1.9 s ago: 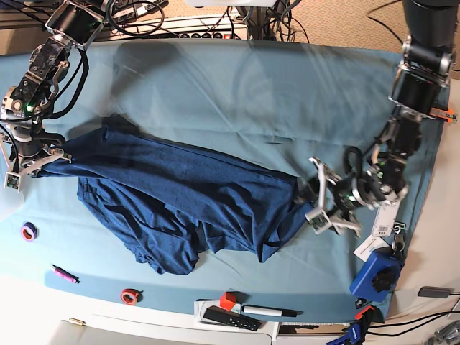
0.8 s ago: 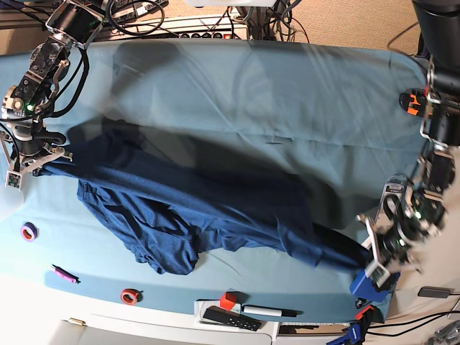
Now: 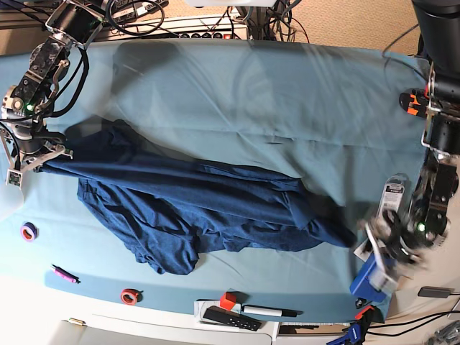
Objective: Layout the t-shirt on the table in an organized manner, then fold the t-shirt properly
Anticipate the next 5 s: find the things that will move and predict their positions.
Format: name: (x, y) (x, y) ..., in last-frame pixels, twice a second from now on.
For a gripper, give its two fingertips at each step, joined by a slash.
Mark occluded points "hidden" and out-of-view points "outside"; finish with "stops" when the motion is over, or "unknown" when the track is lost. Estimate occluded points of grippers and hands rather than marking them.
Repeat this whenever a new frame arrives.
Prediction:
dark blue t-shirt: (190, 202) (190, 202) (190, 202) (190, 202) (190, 202) (190, 202) (190, 202) (190, 206) (195, 224) (206, 251) (211, 281)
robot's left gripper: (395, 280)/(372, 270) (344, 224)/(331, 209) (315, 209)/(303, 189) (295, 202)/(285, 183) (301, 196)/(289, 179) (302, 198)/(292, 184) (291, 196)/(290, 195) (305, 237)/(304, 236) (318, 303)/(317, 303) outside outside
robot's right gripper: (42, 161)/(41, 161) (42, 160)/(42, 160) (43, 160)/(42, 160) (43, 160)/(42, 160) (43, 160)/(42, 160) (43, 160)/(42, 160) (43, 160)/(42, 160) (43, 186)/(42, 186) (46, 224)/(46, 223) (84, 294)/(83, 293) outside

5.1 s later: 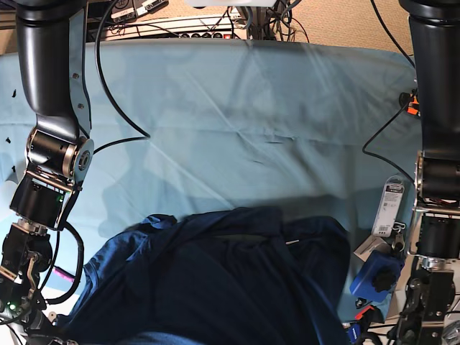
dark blue t-shirt: (212, 287) (216, 289) (246, 259) (237, 281) (233, 296) (237, 301) (238, 292) (231, 284) (222, 278) (208, 259) (206, 258)
robot's left gripper: outside outside (390, 311)/(389, 310) (408, 344)/(407, 344) outside outside outside outside (345, 341)/(344, 341) (349, 333)/(327, 324) (255, 245)/(238, 233)
robot's right gripper: outside (76, 322)/(75, 322) (96, 283)/(95, 283) (66, 299)/(65, 299) outside outside (63, 331)/(62, 331) (67, 334)/(66, 334) (55, 300)/(54, 299) (52, 298)/(51, 298) (52, 297)/(51, 296)

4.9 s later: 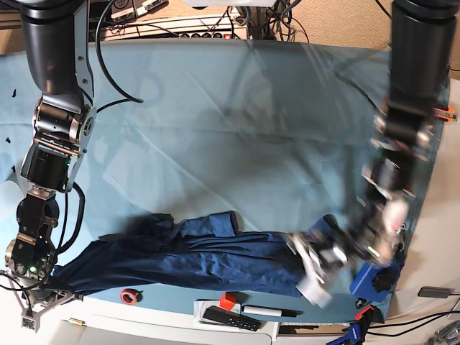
dark blue t-shirt: (206, 258) (206, 258) (206, 258) (206, 258) (207, 257) (214, 253) (213, 234) (208, 224) (201, 220) (186, 205) (176, 197)
robot's left gripper: (275, 261)/(258, 250) (239, 245)/(221, 230) (242, 227)/(224, 213) (231, 226)/(216, 215) (223, 221)/(223, 220) (260, 184)/(259, 183) (301, 122)/(301, 121) (327, 102)/(327, 101) (343, 93)/(343, 92) (362, 73)/(362, 72) (362, 65)/(362, 64)
robot's right gripper: (52, 297)/(51, 297) (52, 296)/(51, 296) (53, 297)/(52, 297) (53, 297)/(52, 296) (53, 296)/(52, 296) (60, 280)/(59, 280) (60, 279)/(59, 279) (69, 263)/(68, 263) (67, 223)/(66, 223) (56, 179)/(55, 180) (48, 170)/(47, 170)

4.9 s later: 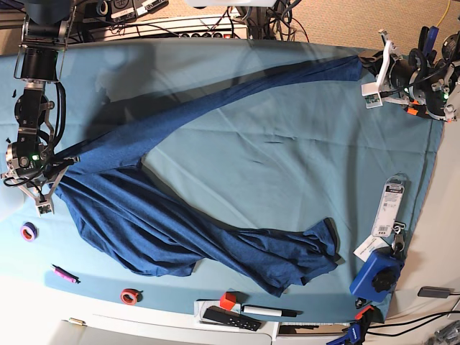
dark blue t-shirt: (178, 196) (169, 200) (169, 200) (169, 200) (169, 200) (169, 200) (174, 199) (178, 198) stops
robot's left gripper: (362, 63)/(362, 62) (368, 87)/(363, 73) (326, 237)/(316, 223) (303, 283)/(291, 277) (289, 269)/(277, 263) (280, 250)/(279, 250) (305, 234)/(305, 234) (318, 211)/(307, 203) (327, 270)/(314, 264) (298, 257)/(286, 249) (297, 250)/(296, 250)

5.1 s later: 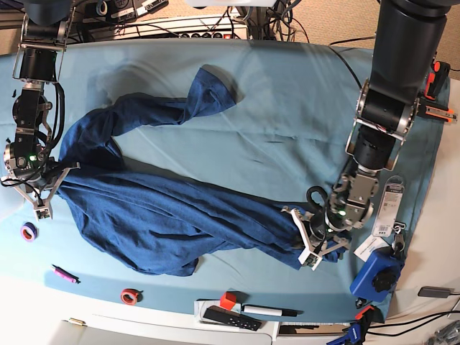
dark blue t-shirt: (178, 198) (181, 200) (191, 192) (202, 184) (206, 176) (204, 173) stops
robot's left gripper: (292, 249)/(291, 249) (337, 257)/(337, 257) (360, 199)/(359, 199) (383, 171)/(383, 171) (397, 138)/(397, 138) (402, 136)/(402, 136) (345, 150)/(336, 143) (270, 86)/(261, 72) (237, 80)/(225, 65) (217, 86)/(202, 70) (218, 91)/(217, 90)
robot's right gripper: (50, 178)/(49, 178) (52, 172)/(52, 172) (73, 138)/(72, 138) (82, 116)/(81, 116) (81, 102)/(80, 102) (73, 95)/(72, 95) (79, 95)/(79, 95) stops

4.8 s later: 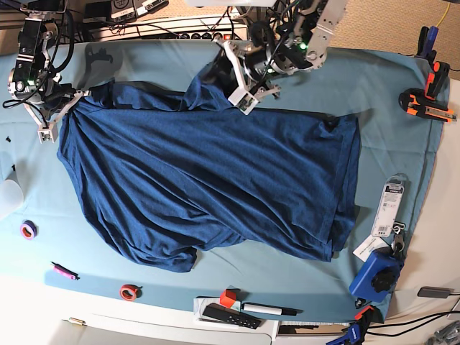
robot's left gripper: (226, 100)/(211, 89) (222, 54)/(222, 53) (260, 44)/(259, 42) (292, 79)/(291, 78) (301, 75)/(300, 74) (318, 64)/(318, 62) (298, 68)/(298, 67) (289, 76)/(289, 75) (289, 77)/(289, 75) (290, 55)/(290, 54) (279, 54)/(278, 52)
robot's right gripper: (79, 95)/(78, 96) (79, 96)/(78, 96) (83, 103)/(67, 105) (91, 128)/(74, 130) (53, 149)/(35, 149) (31, 129)/(15, 127) (85, 87)/(69, 90) (135, 81)/(123, 80) (120, 121)/(111, 113) (115, 117)/(111, 115) (73, 128)/(68, 127)

